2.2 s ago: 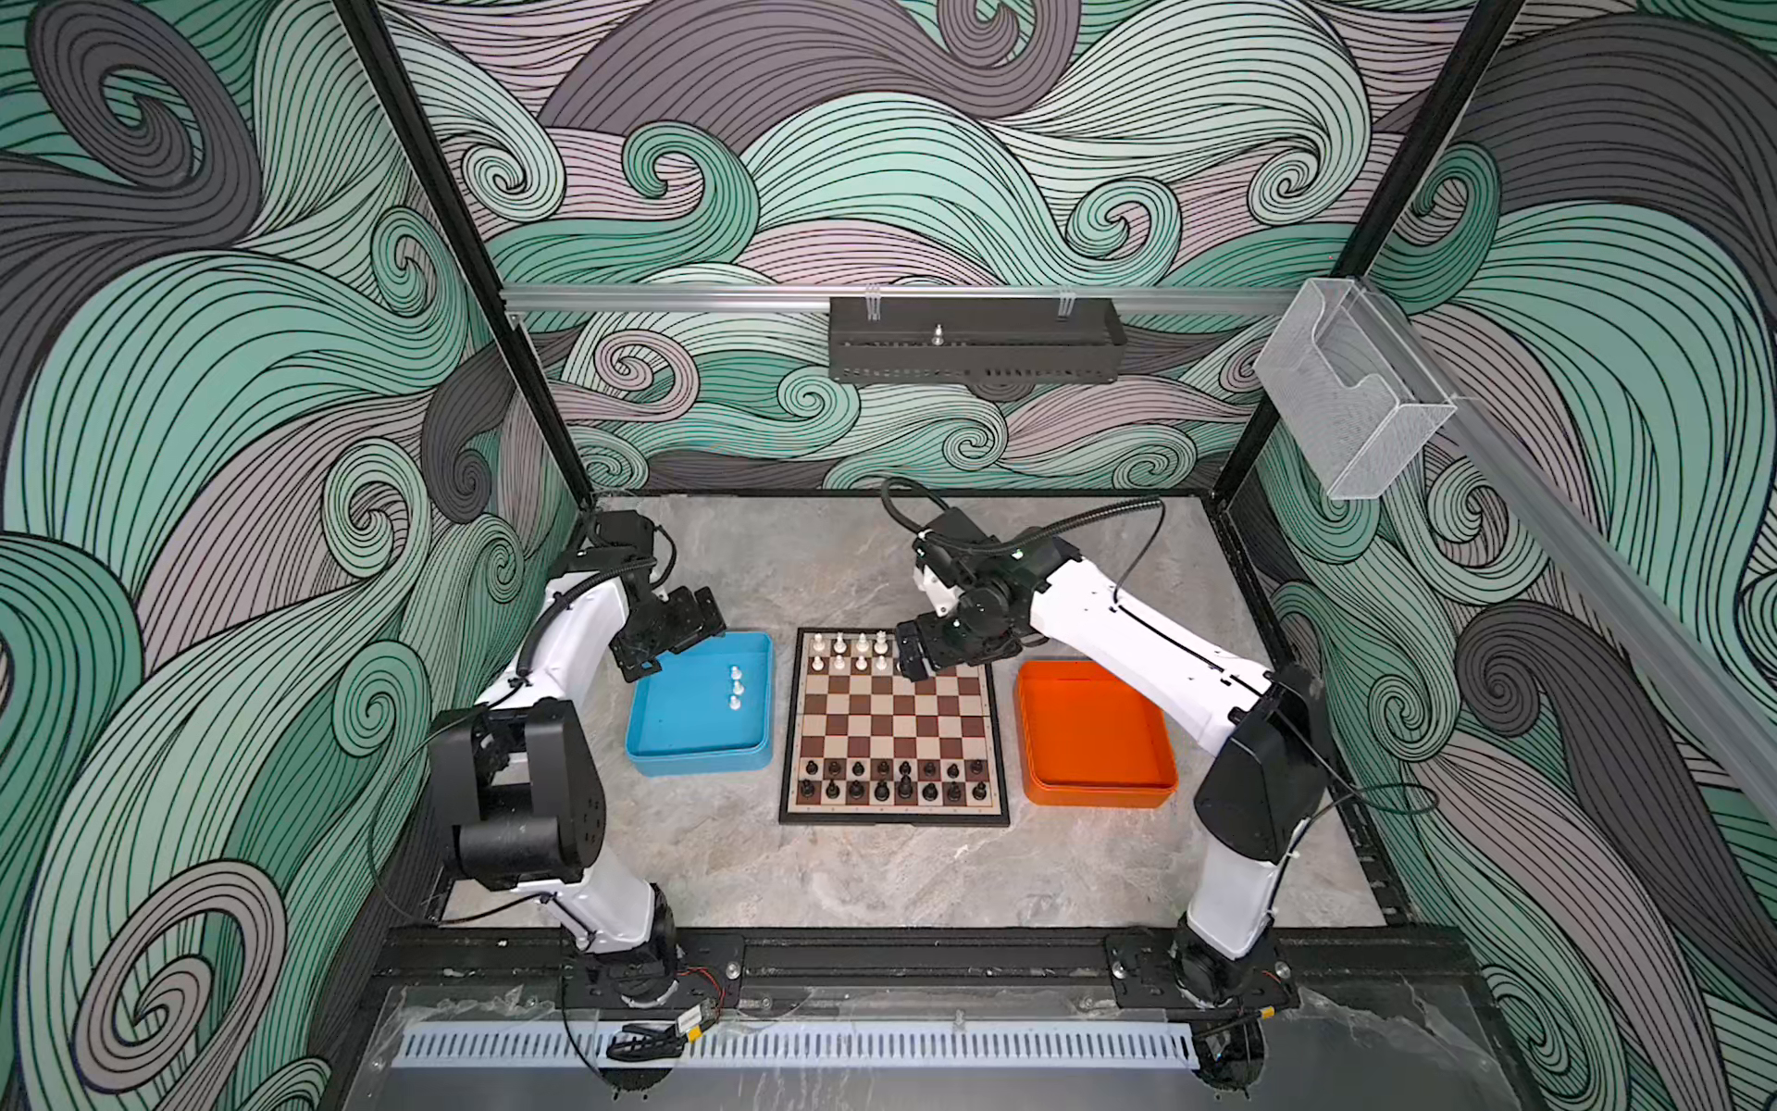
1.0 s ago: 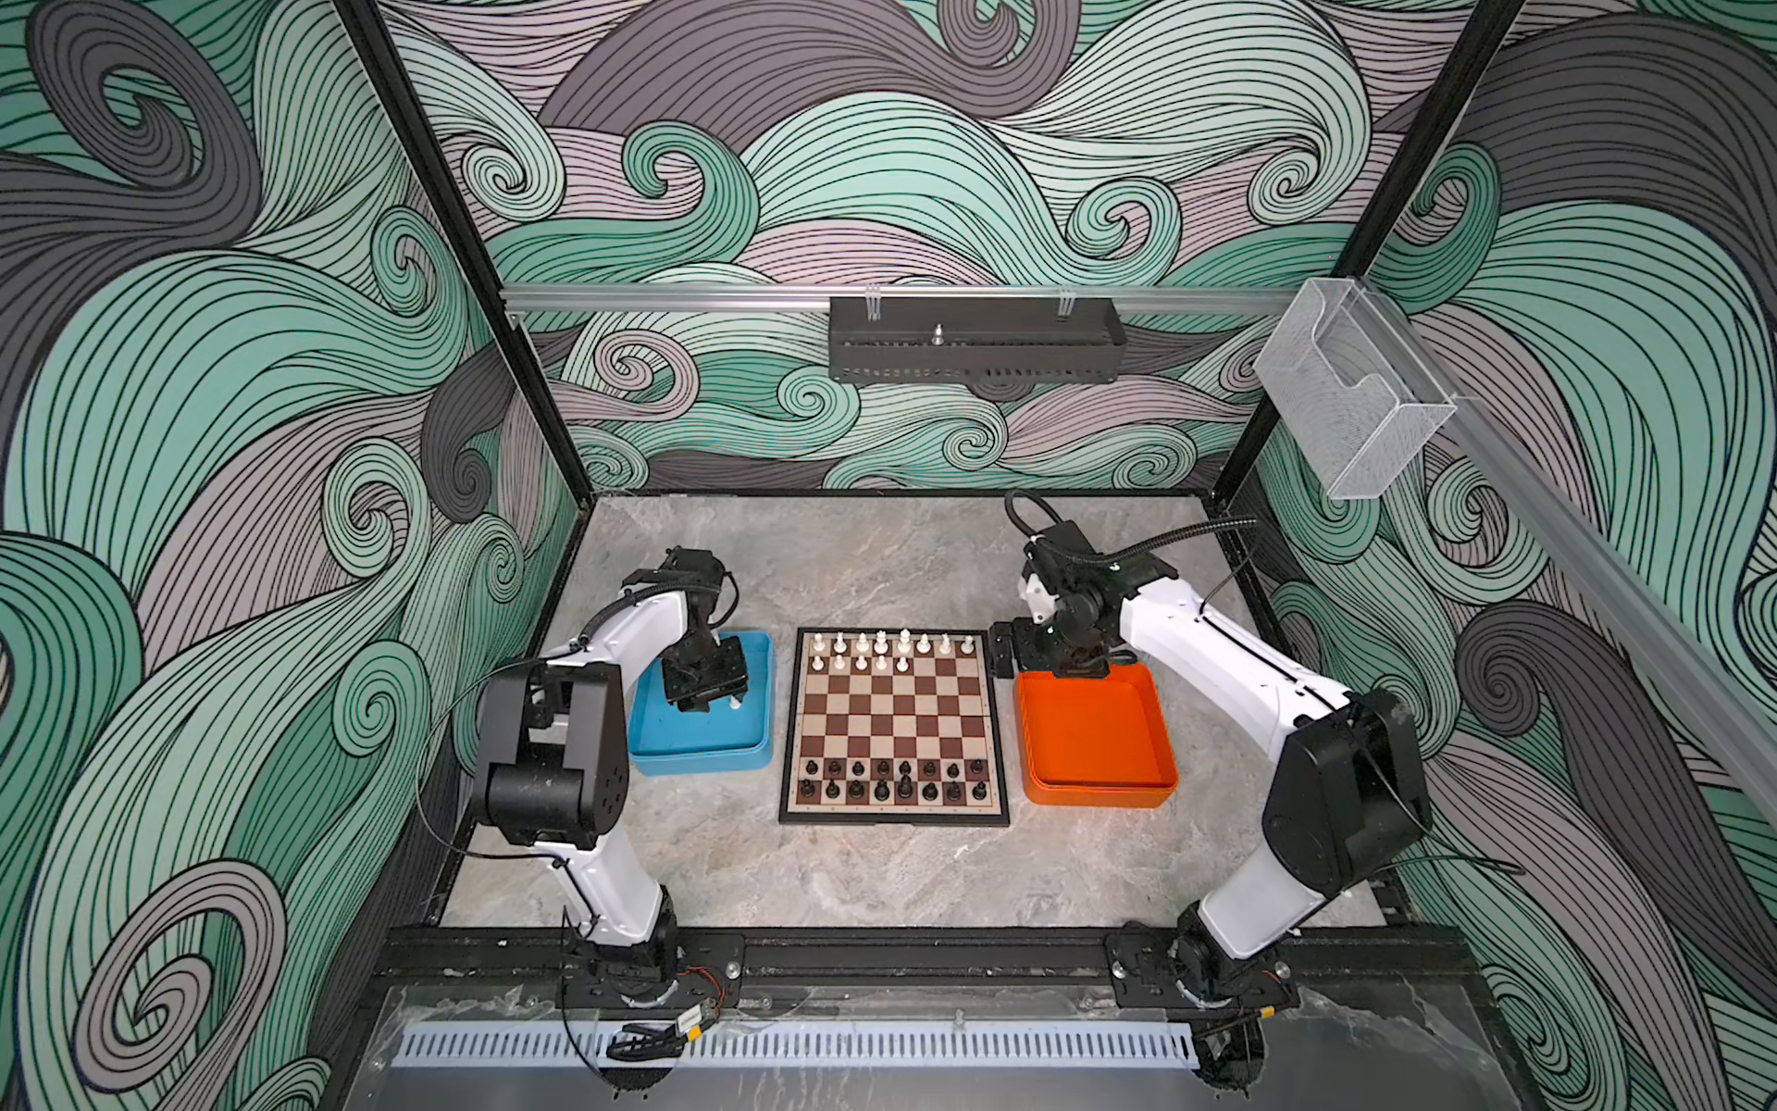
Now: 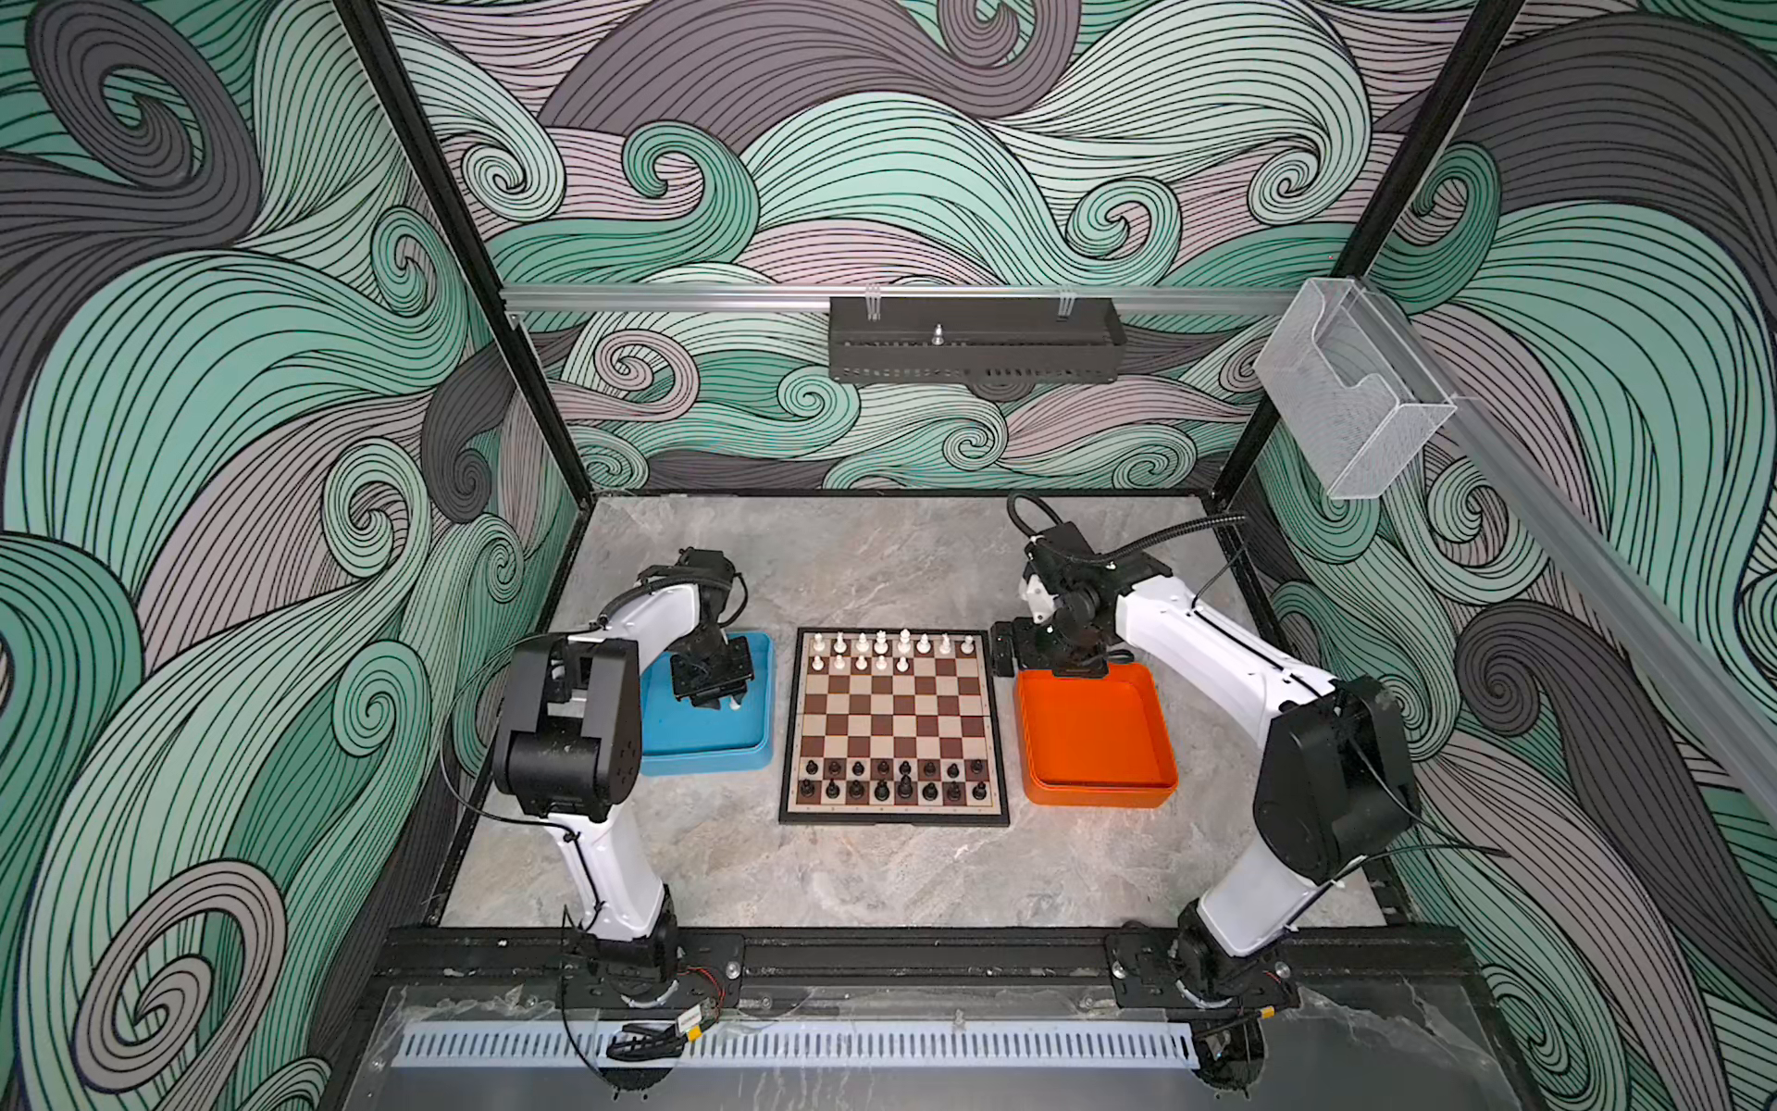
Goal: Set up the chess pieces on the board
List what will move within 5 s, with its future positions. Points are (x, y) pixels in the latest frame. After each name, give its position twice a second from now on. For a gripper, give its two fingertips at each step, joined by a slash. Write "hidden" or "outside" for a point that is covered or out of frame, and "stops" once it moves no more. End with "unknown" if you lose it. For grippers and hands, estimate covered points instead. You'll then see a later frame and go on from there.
robot's left gripper: (721, 704)/(739, 699) (721, 699)/(738, 694) (724, 698)/(739, 694) (729, 700)/(740, 697) (730, 699)/(737, 697) (731, 700)/(735, 700) (725, 695)/(728, 694) (736, 674)/(739, 674) (807, 641)/(811, 641) (849, 648)/(852, 649) (851, 645)/(855, 646)

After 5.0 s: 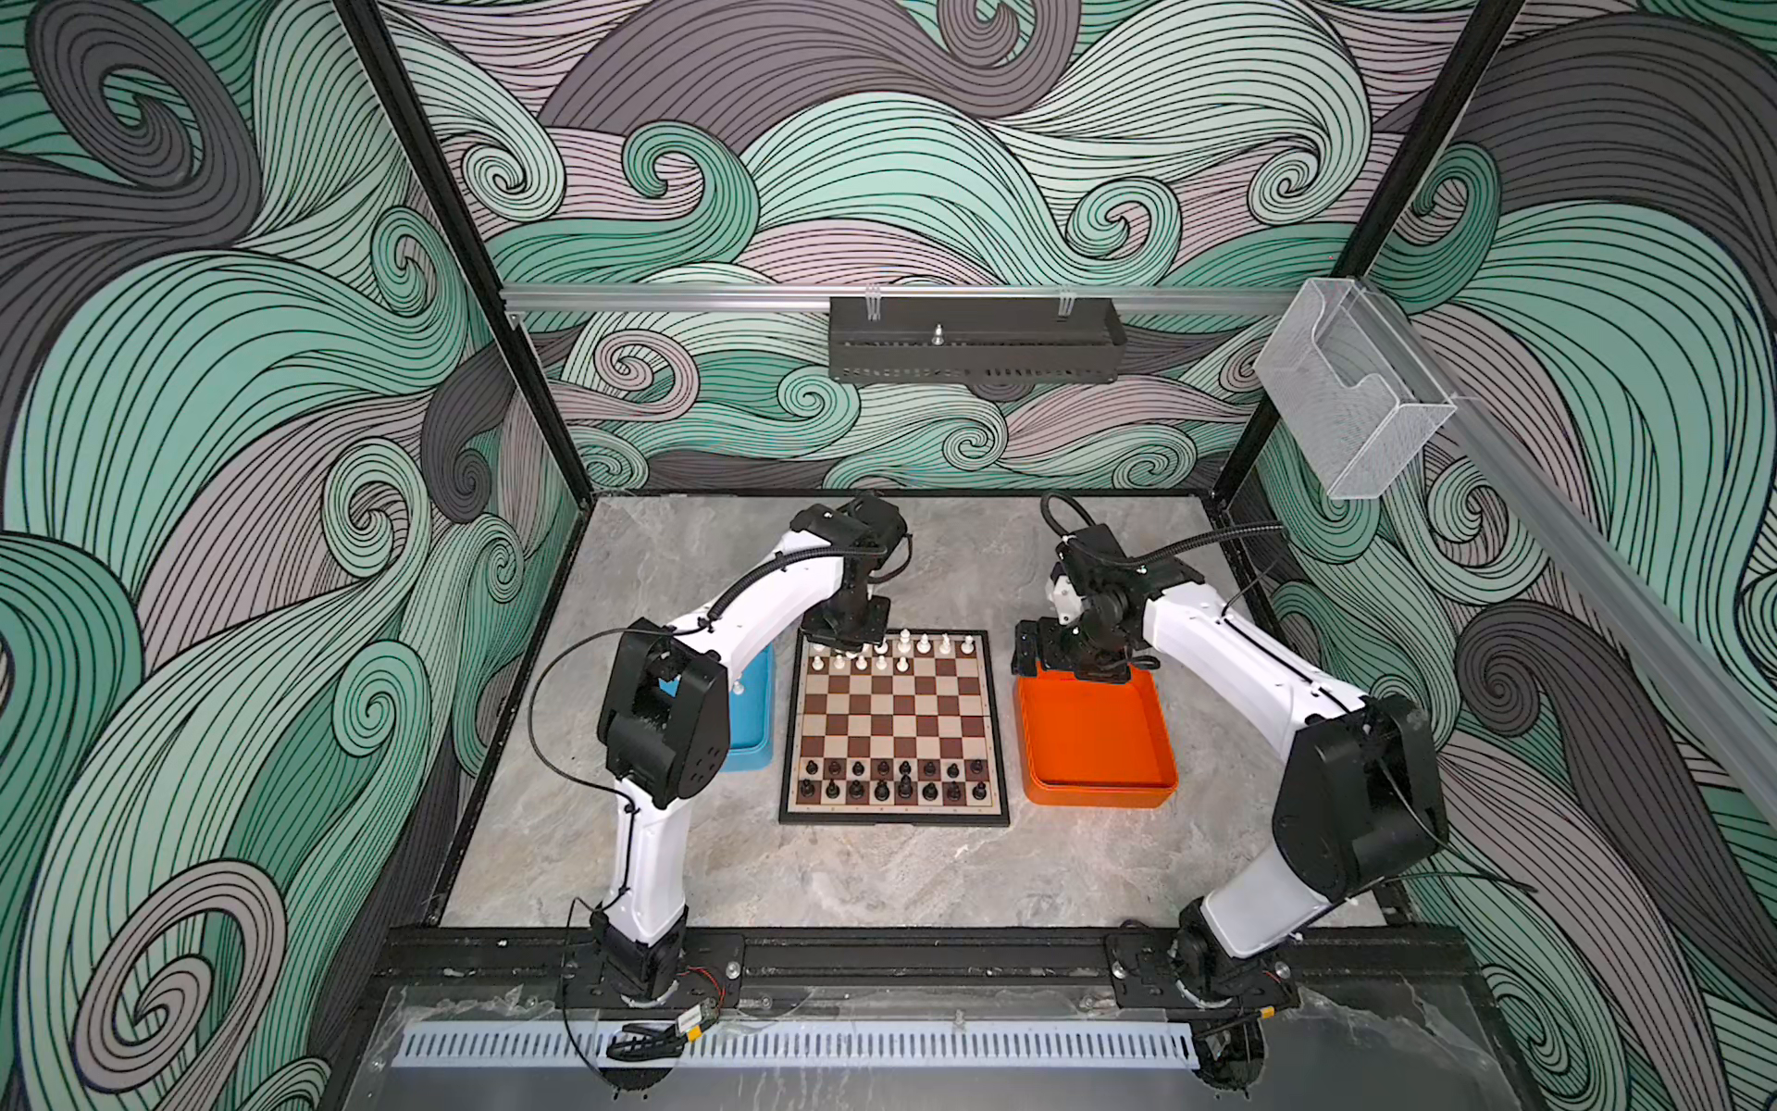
robot's left gripper: (852, 645)/(855, 646) (901, 645)/(905, 646) (917, 655)/(921, 656) (922, 654)/(926, 654) (927, 654)/(932, 655) (927, 658)/(932, 659) (924, 657)/(934, 659) (924, 653)/(938, 656) (920, 632)/(940, 636) (870, 626)/(917, 634) (729, 655)/(798, 647)
robot's right gripper: (1015, 668)/(1079, 675) (1029, 660)/(1093, 670) (1033, 664)/(1097, 675) (1034, 665)/(1098, 677) (1034, 665)/(1098, 677) (1034, 665)/(1098, 677) (1034, 665)/(1098, 677) (1035, 664)/(1099, 677) (1035, 660)/(1098, 673) (994, 659)/(1058, 667) (892, 669)/(952, 665)

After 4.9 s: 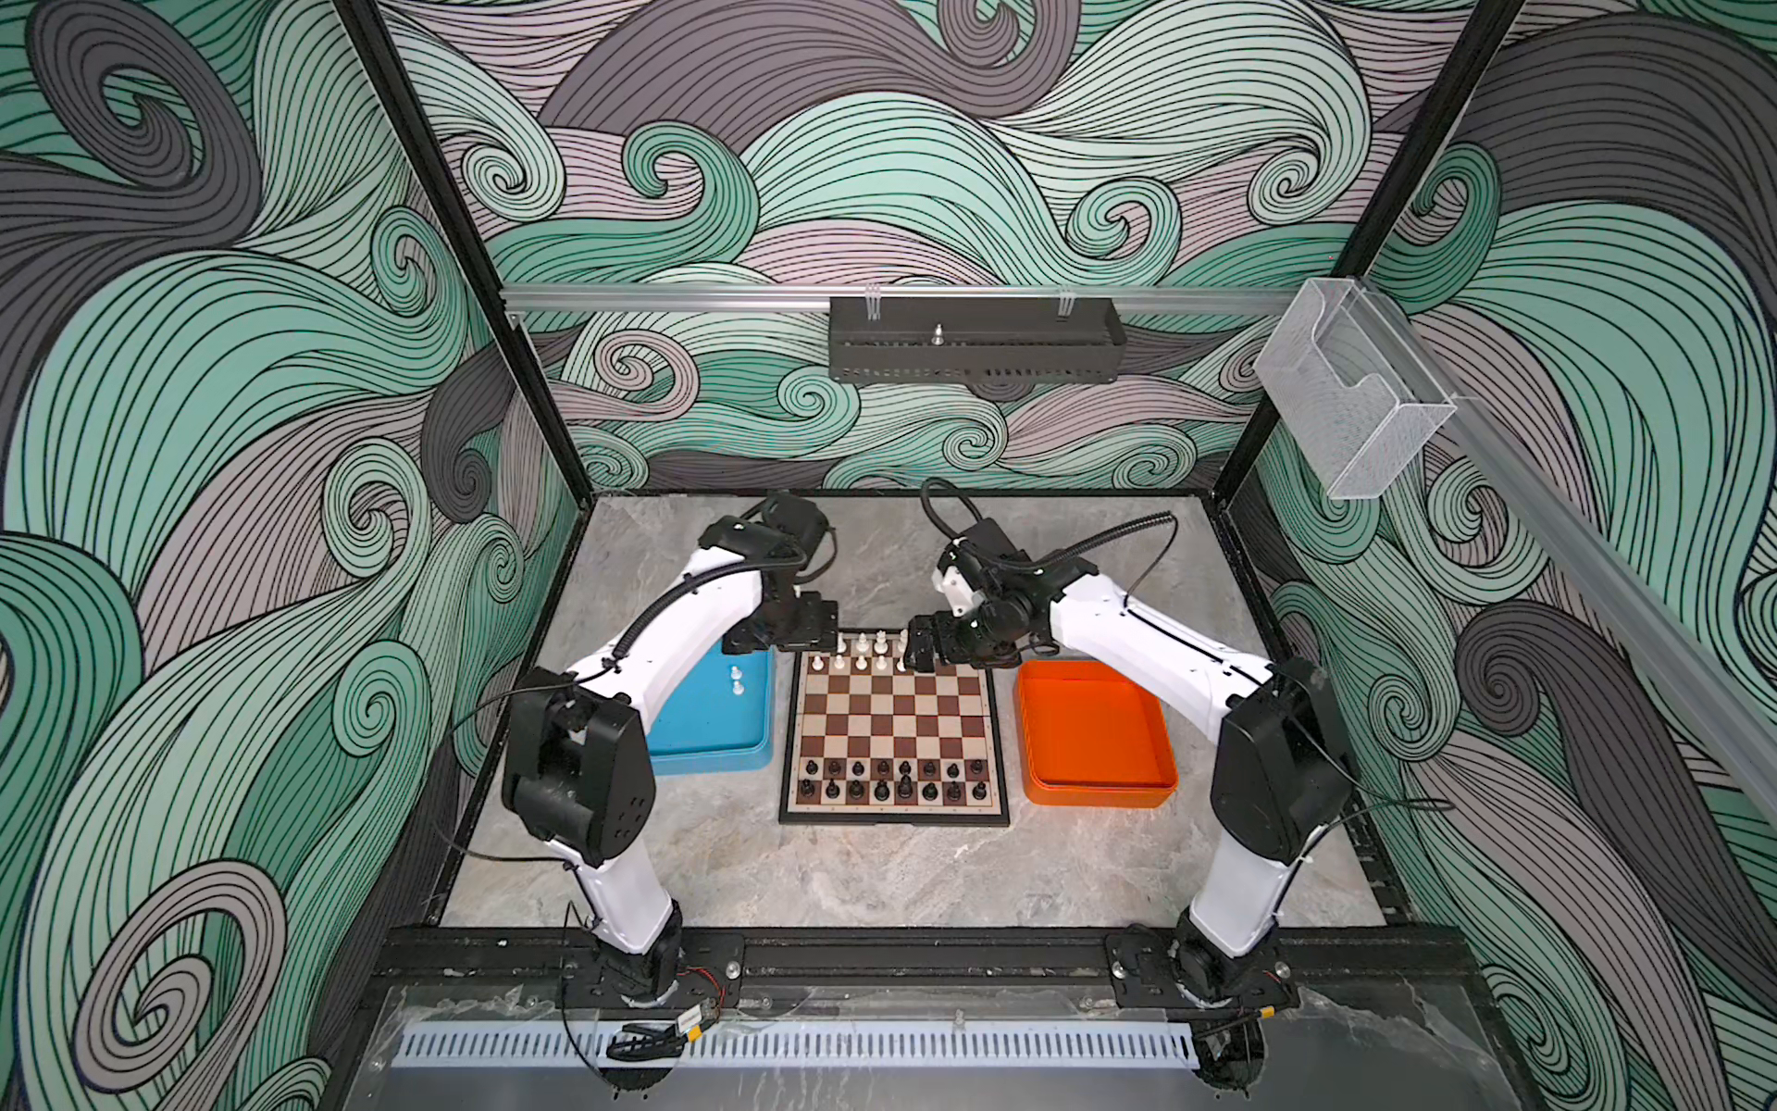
robot's left gripper: (754, 646)/(822, 643) (691, 684)/(752, 669) (710, 691)/(743, 681) (719, 691)/(740, 685) (726, 693)/(740, 689) (729, 686)/(738, 683) (733, 685)/(735, 685) (732, 676)/(734, 676) (821, 630)/(824, 630) (948, 631)/(950, 632) (959, 648)/(960, 649)
robot's right gripper: (906, 663)/(967, 660) (882, 672)/(942, 668) (894, 677)/(954, 673) (912, 676)/(973, 674) (918, 674)/(978, 673) (918, 674)/(979, 673) (918, 674)/(978, 673) (928, 661)/(988, 662) (978, 638)/(1038, 647) (1028, 632)/(1088, 649) (1036, 636)/(1096, 654)

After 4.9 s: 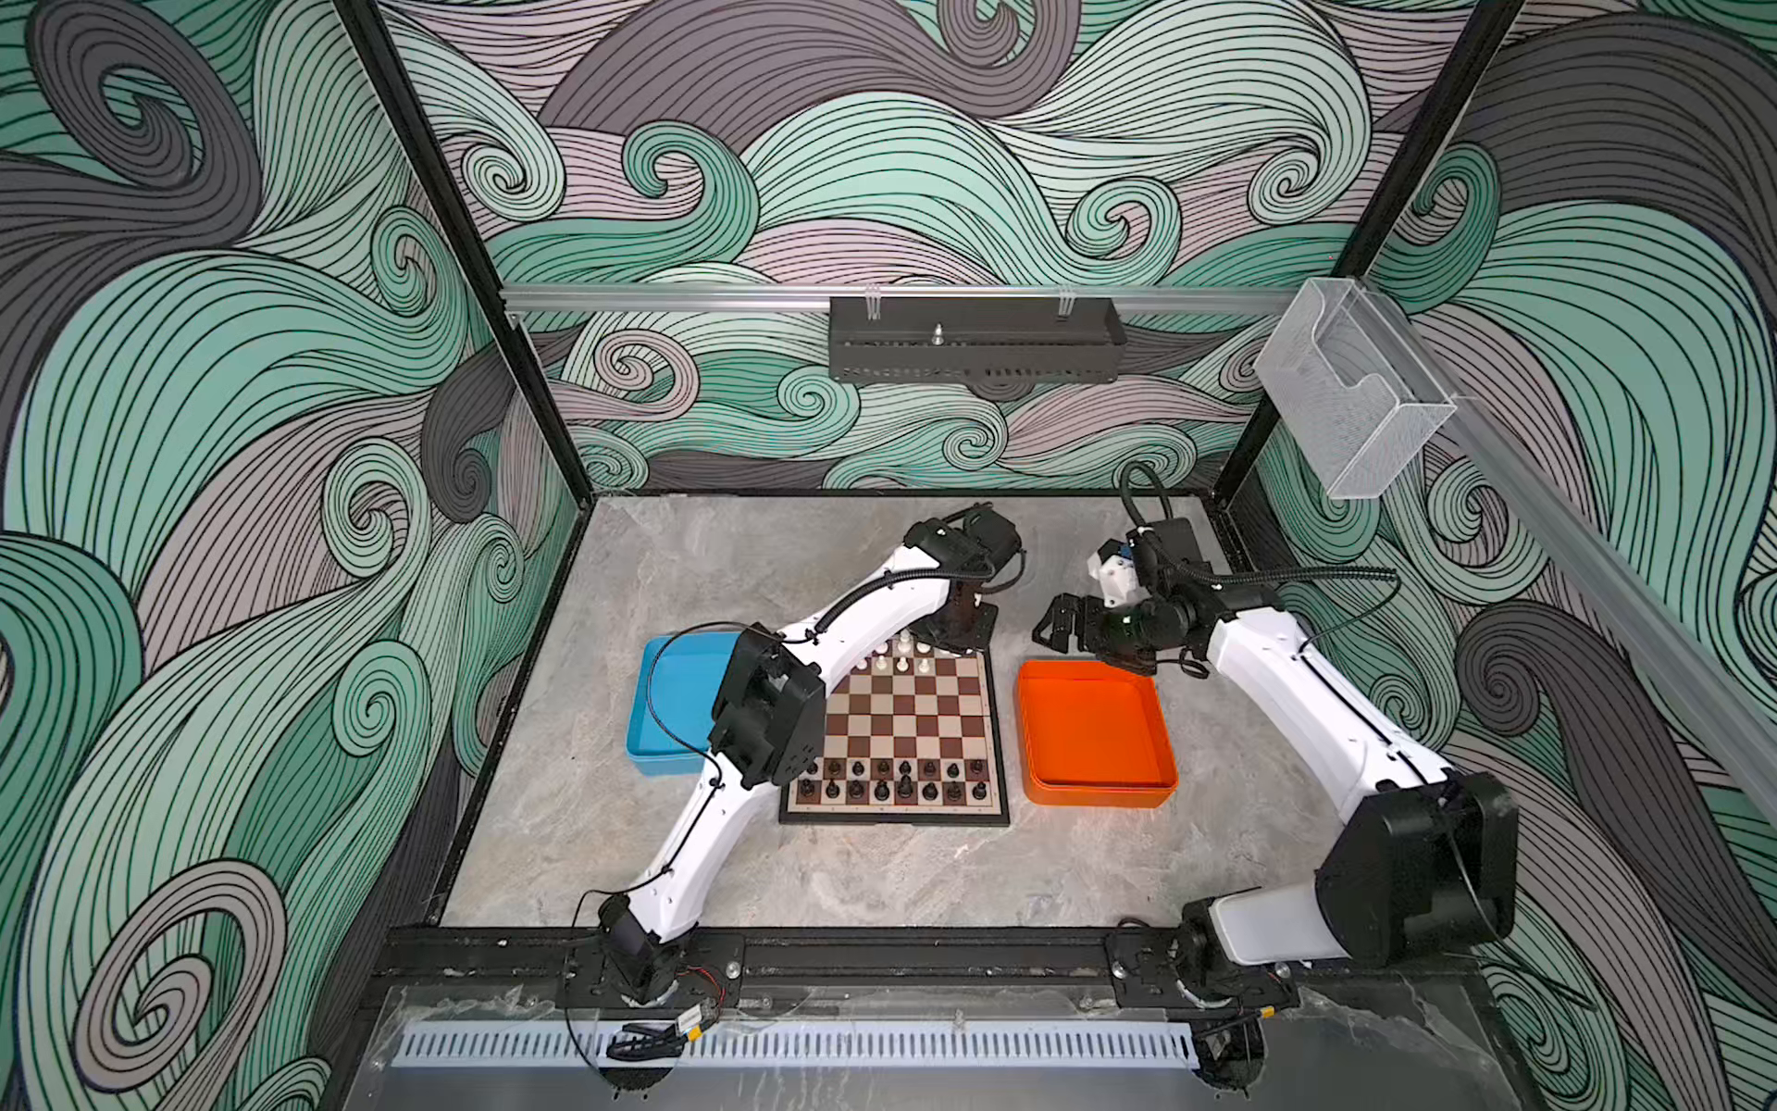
robot's left gripper: (960, 643)/(962, 644) (956, 651)/(958, 652) (949, 659)/(951, 660) (947, 657)/(949, 657) (948, 656)/(950, 657) (948, 655)/(952, 656) (944, 653)/(955, 657) (945, 652)/(956, 656) (940, 653)/(956, 658) (943, 618)/(962, 623) (854, 600)/(894, 604)
robot's right gripper: (1035, 636)/(1095, 654) (1036, 636)/(1095, 654) (1034, 638)/(1093, 656) (1034, 638)/(1092, 657) (1034, 638)/(1092, 657) (1035, 638)/(1093, 656) (1035, 638)/(1093, 656) (1035, 638)/(1093, 656) (1034, 638)/(1092, 656) (1034, 638)/(1092, 657) (983, 632)/(1042, 644)

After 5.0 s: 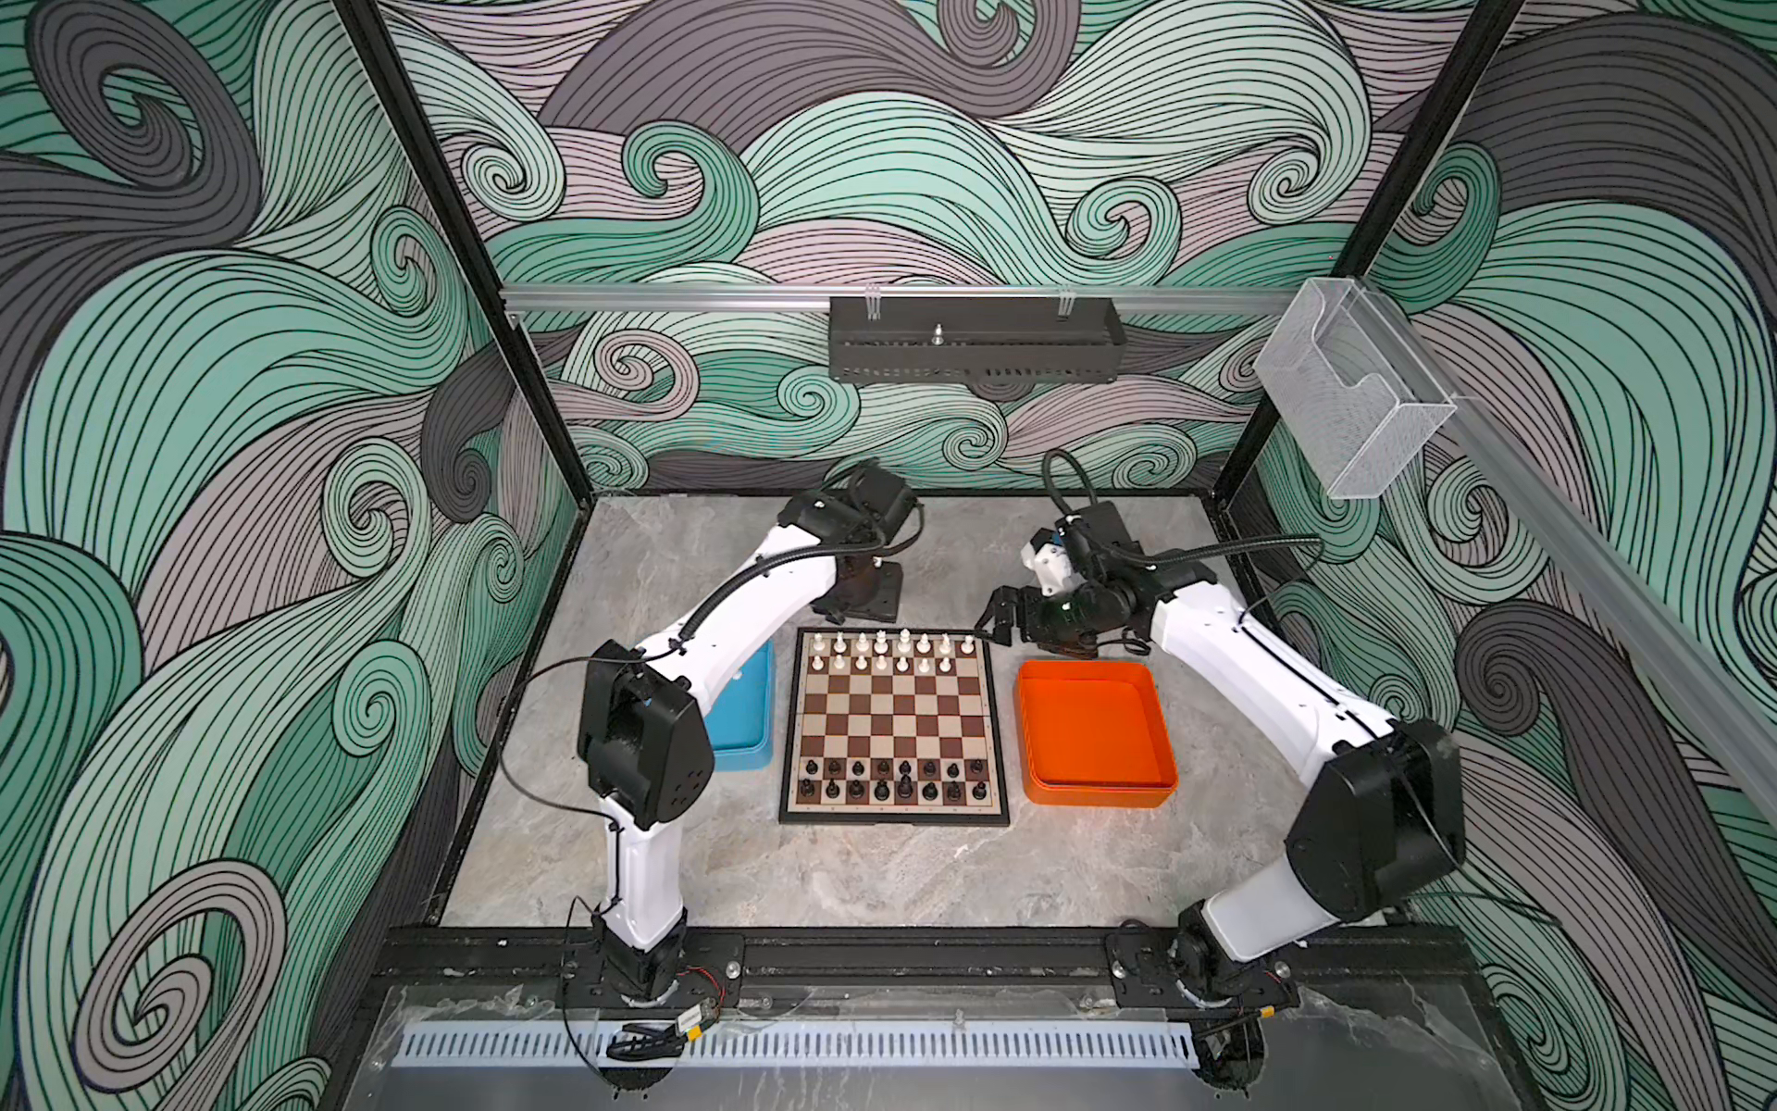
white pawn: hidden (736, 672) (736, 672) (736, 672) (736, 672) (736, 672) hidden hidden hidden hidden (966, 664)
robot's left gripper: (842, 600)/(884, 604) (686, 647)/(754, 631) (701, 671)/(745, 657) (718, 674)/(740, 667) (728, 673)/(740, 670) (734, 672)/(739, 671) (735, 656)/(740, 655) (878, 610)/(883, 611) (961, 637)/(966, 639) (962, 655)/(968, 656) (970, 656)/(975, 657)
robot's right gripper: (975, 632)/(1034, 644) (861, 663)/(919, 659) (858, 684)/(917, 678) (882, 685)/(940, 682) (884, 687)/(942, 685) (884, 686)/(942, 684) (898, 671)/(955, 672) (981, 634)/(1039, 646) (1042, 639)/(1101, 660) stops

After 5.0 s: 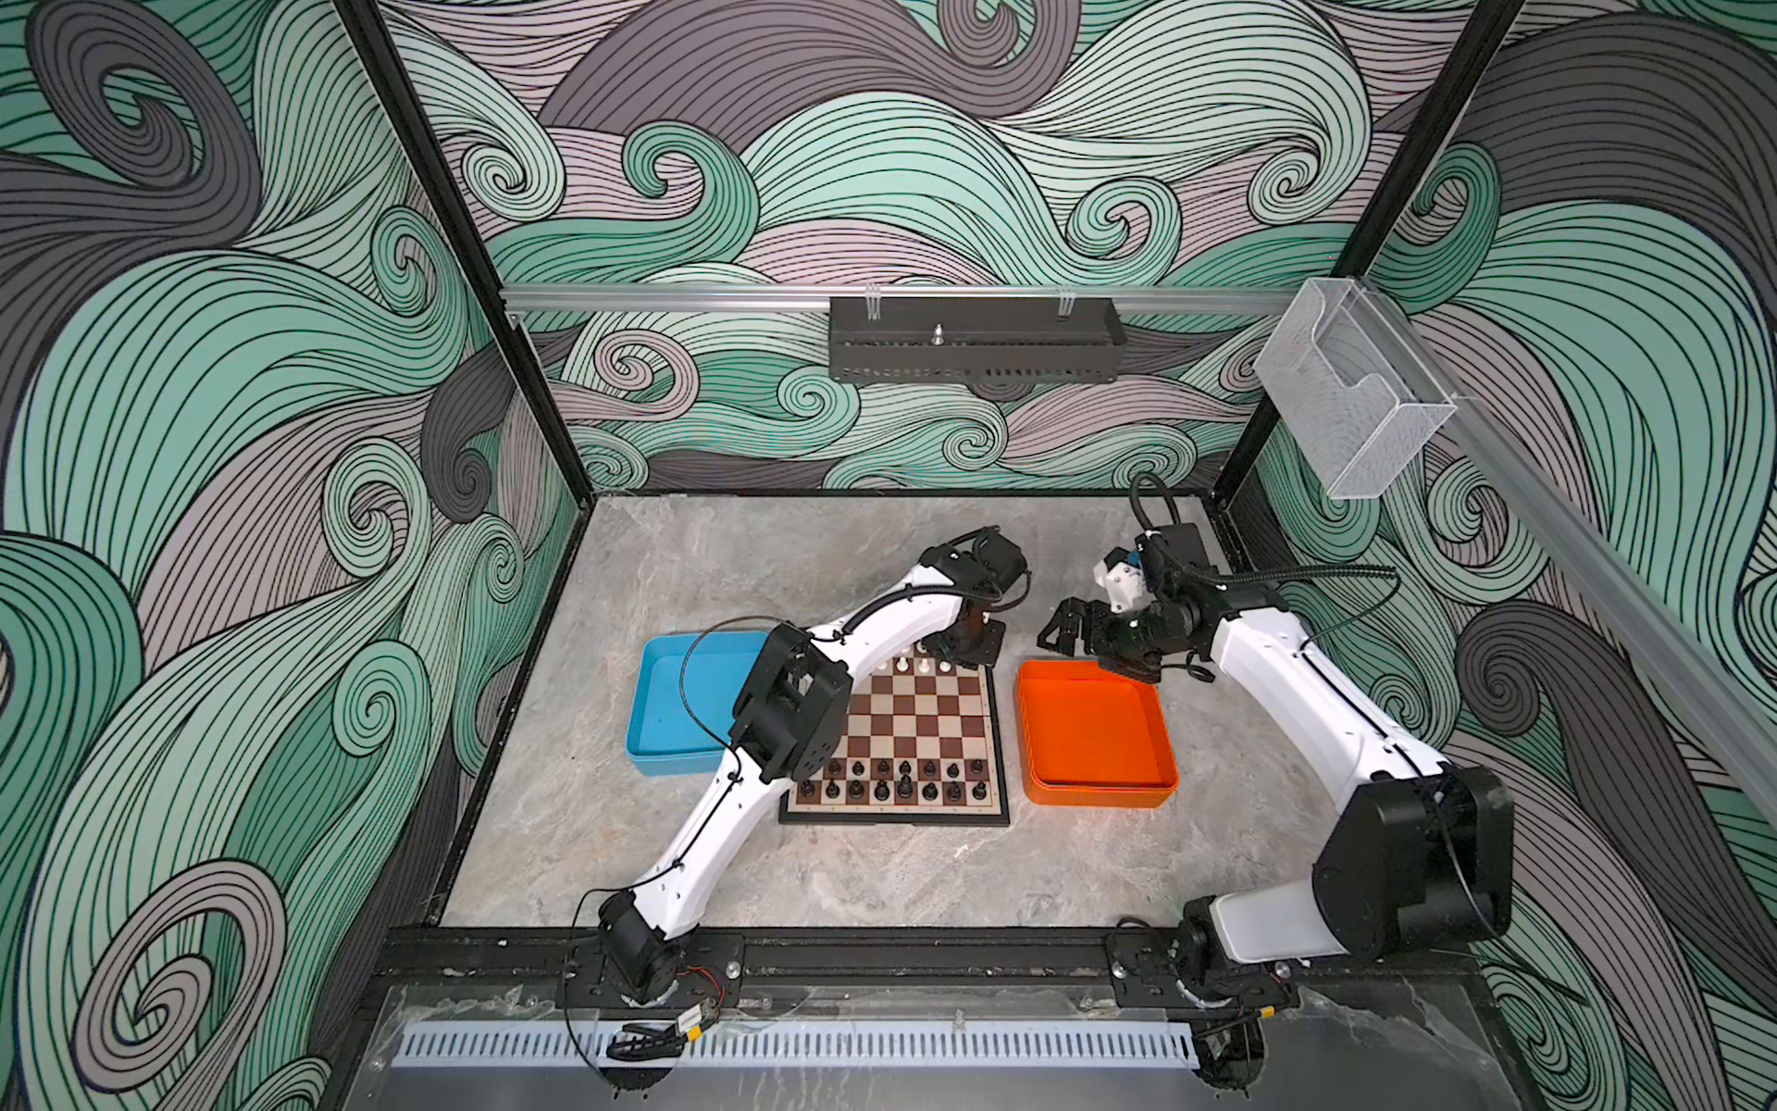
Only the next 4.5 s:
robot's left gripper: (970, 656)/(975, 657) (968, 657)/(976, 659) (964, 656)/(981, 661) (966, 644)/(992, 651) (956, 607)/(997, 616) (842, 580)/(899, 587) (684, 584)/(753, 576) (637, 595)/(710, 583) (645, 596)/(717, 591) (652, 643)/(720, 640)
robot's right gripper: (1040, 641)/(1098, 662) (1040, 641)/(1099, 662) (1040, 642)/(1097, 663) (1040, 641)/(1097, 663) (1042, 636)/(1099, 658) (1040, 614)/(1100, 635) (1039, 594)/(1102, 612) (1070, 606)/(1137, 625) (1087, 621)/(1157, 634) (1089, 625)/(1160, 629)

